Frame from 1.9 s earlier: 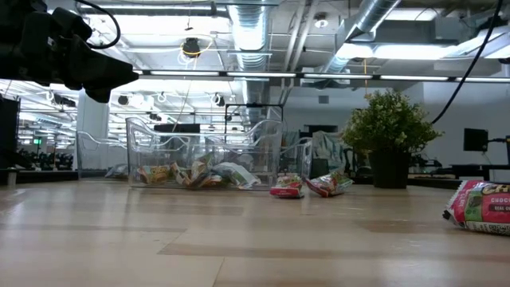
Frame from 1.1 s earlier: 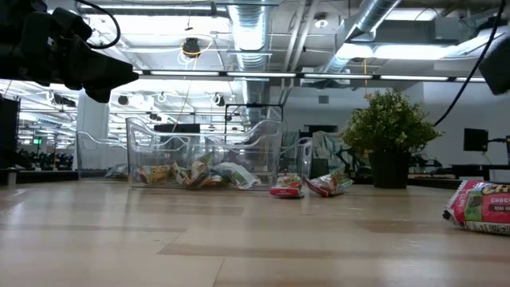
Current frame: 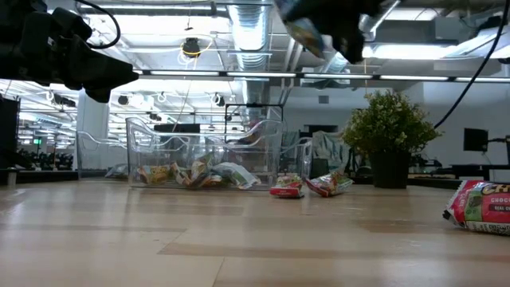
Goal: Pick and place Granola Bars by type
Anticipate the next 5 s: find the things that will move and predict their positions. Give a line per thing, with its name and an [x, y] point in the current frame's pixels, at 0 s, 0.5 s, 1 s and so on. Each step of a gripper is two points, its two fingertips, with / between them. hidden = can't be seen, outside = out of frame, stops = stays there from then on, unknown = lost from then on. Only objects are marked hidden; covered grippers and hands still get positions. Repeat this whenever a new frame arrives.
blue granola bar: [297, 22] [258, 19] [233, 19] [231, 14] [230, 13] [225, 6] [223, 2] [222, 2] [220, 2] stops
robot's left gripper: [137, 77]/[132, 71] [137, 77]/[132, 71] [137, 77]/[132, 71] [137, 77]/[132, 71] [138, 77]/[136, 61] [138, 36]/[134, 20] [163, 20]/[161, 4] outside outside outside outside
robot's right gripper: [286, 22]/[288, 32] [245, 13]/[248, 22] [221, 4]/[224, 11] [222, 1]/[225, 9] outside/[225, 3] outside outside outside outside outside outside

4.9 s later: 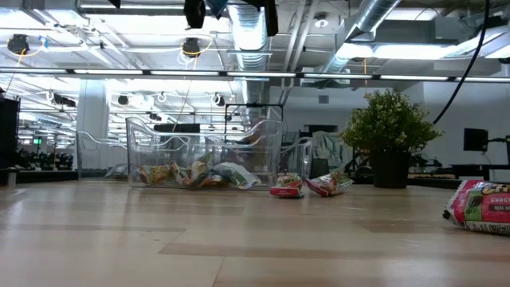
blue granola bar: [217, 2] [217, 4] [217, 5] [219, 5] [215, 13] [182, 30] [138, 39] [139, 59] [135, 90] [132, 121] [129, 141]
robot's left gripper: outside outside outside outside outside [190, 24]/[190, 24] [143, 28]/[143, 28] [150, 54]/[150, 54] [149, 95]/[149, 95] [143, 127]/[143, 127] [138, 139]/[140, 139]
robot's right gripper: outside outside outside outside outside/[222, 18] [216, 2]/[228, 36] [216, 3]/[228, 36] [216, 3]/[228, 37] [219, 12]/[232, 44] stops

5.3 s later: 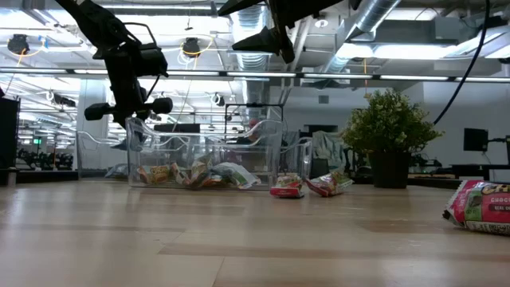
blue granola bar: [127, 143] [129, 145] [125, 161] [122, 171] stops
robot's left gripper: [138, 141]/[140, 141] [139, 141]/[143, 141] [138, 141]/[144, 140] [138, 141]/[144, 140] [154, 124]/[159, 122] [167, 73]/[171, 70] [159, 20]/[161, 16] [156, 7]/outside [143, 18]/[140, 11] [136, 24]/[132, 17] [137, 47]/[133, 41]
robot's right gripper: [220, 15]/[233, 47] [220, 15]/[233, 47] [220, 15]/[233, 47] [220, 15]/[233, 47] [220, 15]/[233, 47] [220, 15]/[233, 47] [220, 15]/[232, 46] [222, 21]/[235, 51] [224, 26]/[238, 57] [230, 35]/[244, 66] [234, 42]/[249, 72]

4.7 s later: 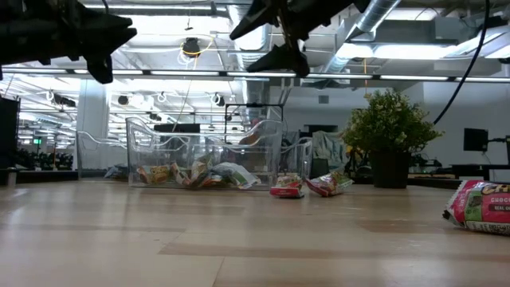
robot's left gripper: [136, 29]/[133, 22] [134, 56]/[130, 49] [124, 79]/[119, 72] [118, 77]/[112, 70] stops
robot's right gripper: [233, 39]/[247, 70] [243, 53]/[258, 82] [253, 57]/[268, 87] [291, 82]/[308, 108] [358, 87]/[376, 113] [473, 44]/[471, 91] outside outside outside outside outside

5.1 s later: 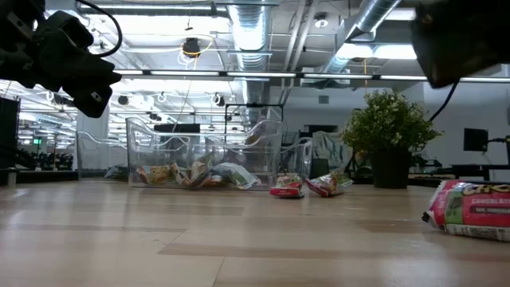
red chocolate chip granola bar: [481, 210] [472, 211] [449, 215] [426, 218] [427, 217] [391, 165] [285, 69] [190, 18] [211, 52] [229, 70] [250, 91]
robot's right gripper: outside outside [488, 207]/[483, 213] [477, 197]/[472, 206] [478, 207]/[477, 207] [423, 180]/[423, 180] [213, 45]/[213, 45] [186, 16]/[186, 16] [213, 53]/[213, 53] [232, 67]/[232, 67] [251, 88]/[251, 88]

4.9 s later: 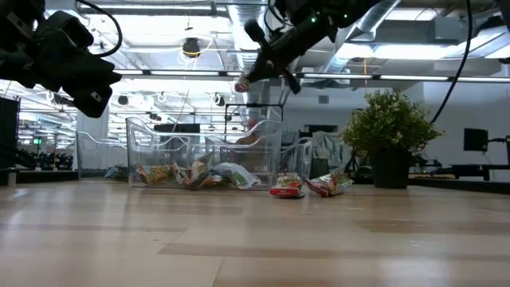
red chocolate chip granola bar: [242, 84] [280, 118] [291, 124] [292, 138] [292, 141] [291, 162] [291, 175] stops
robot's right gripper: [245, 81]/[245, 81] [281, 114]/[281, 114] [291, 120]/[291, 120] [288, 133]/[288, 133] [287, 135]/[287, 135] [288, 136]/[291, 136] [286, 134]/[292, 136] [268, 116]/[274, 119] [262, 112]/[267, 116] [248, 95]/[253, 100] [251, 63]/[254, 70]

